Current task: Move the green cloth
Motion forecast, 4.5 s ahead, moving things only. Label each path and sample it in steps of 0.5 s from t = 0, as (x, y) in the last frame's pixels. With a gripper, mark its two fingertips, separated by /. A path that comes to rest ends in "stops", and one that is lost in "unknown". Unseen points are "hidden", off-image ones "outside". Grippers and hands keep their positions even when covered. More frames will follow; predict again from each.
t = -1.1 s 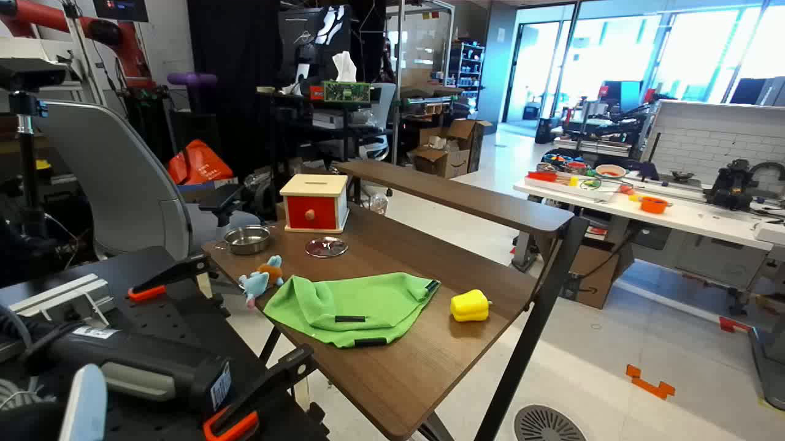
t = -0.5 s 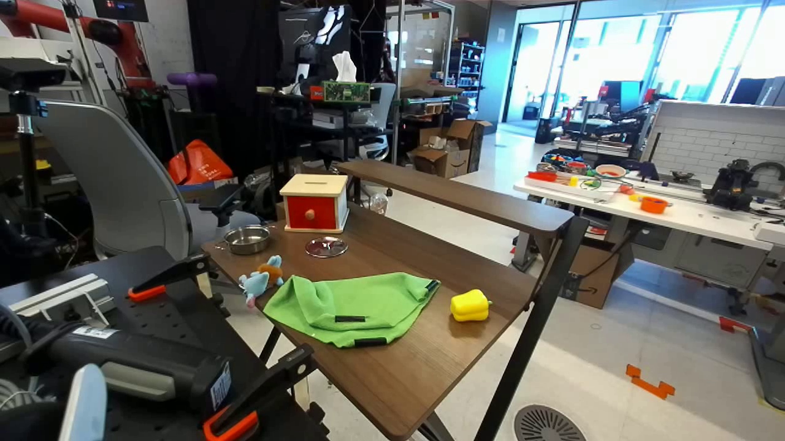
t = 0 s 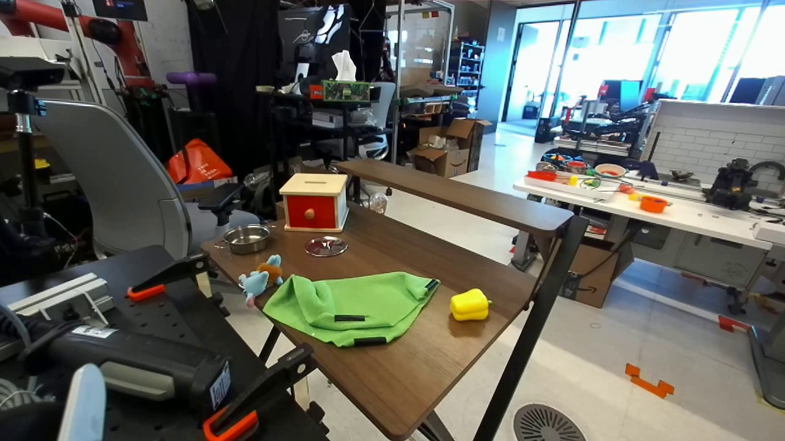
green cloth: (351, 309) (351, 309) (351, 309) (351, 309) (351, 309) (361, 300) (378, 285) (388, 272) (393, 267) (394, 266)
gripper: (219, 34)/(215, 37) (305, 164)/(300, 147) (365, 256)/(361, 229) (370, 301)/(369, 271) (364, 320)/(366, 290) (373, 312)/(375, 285) (390, 297)/(391, 273) (405, 279)/(406, 259) (408, 276)/(409, 257) (400, 262)/(402, 244)

